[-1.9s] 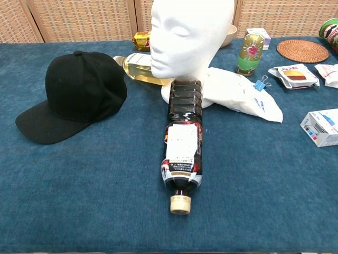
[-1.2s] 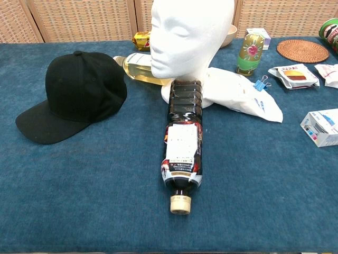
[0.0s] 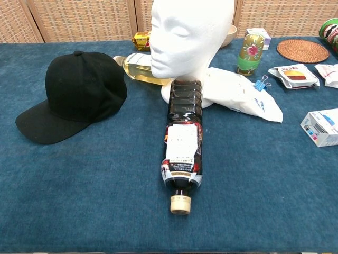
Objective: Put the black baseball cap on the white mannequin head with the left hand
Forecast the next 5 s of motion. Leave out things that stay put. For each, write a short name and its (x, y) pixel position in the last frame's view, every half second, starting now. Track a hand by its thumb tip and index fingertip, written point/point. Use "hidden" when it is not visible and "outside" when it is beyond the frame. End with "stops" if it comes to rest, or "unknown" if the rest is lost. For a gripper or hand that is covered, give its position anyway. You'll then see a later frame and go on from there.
black baseball cap: (76, 97) (76, 97) (76, 97) (81, 91) (89, 82) (97, 80) (100, 88) (101, 92) (101, 92) (101, 91) (105, 89)
left robot hand: outside (11, 133)/(7, 116) (17, 133)/(13, 117) (29, 128)/(26, 114) (44, 121)/(41, 109) (62, 122)/(63, 106) (63, 133)/(82, 103) (52, 132)/(71, 99) (64, 137)/(77, 109) (70, 139)/(82, 112) (77, 135)/(88, 110)

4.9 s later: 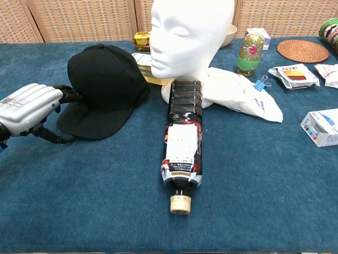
black baseball cap: (104, 91) (109, 77) (109, 55) (108, 46) (96, 30) (84, 11) hidden hidden hidden (202, 0) (199, 0)
left robot hand: (74, 138)/(87, 112) (82, 118)/(89, 97) (80, 82)/(83, 67) (84, 66)/(84, 56) outside outside outside outside outside outside outside

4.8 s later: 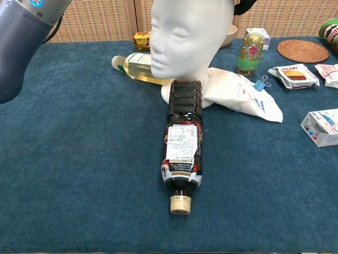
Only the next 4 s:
black baseball cap: (201, 0) (196, 0) (193, 0) (193, 1) (193, 3) stops
left robot hand: outside outside (139, 0)/(138, 0) (136, 0)/(137, 0) (139, 0)/(138, 0) (131, 0)/(132, 0) (131, 1)/(126, 0) (76, 2)/(73, 0) (42, 3)/(41, 0)

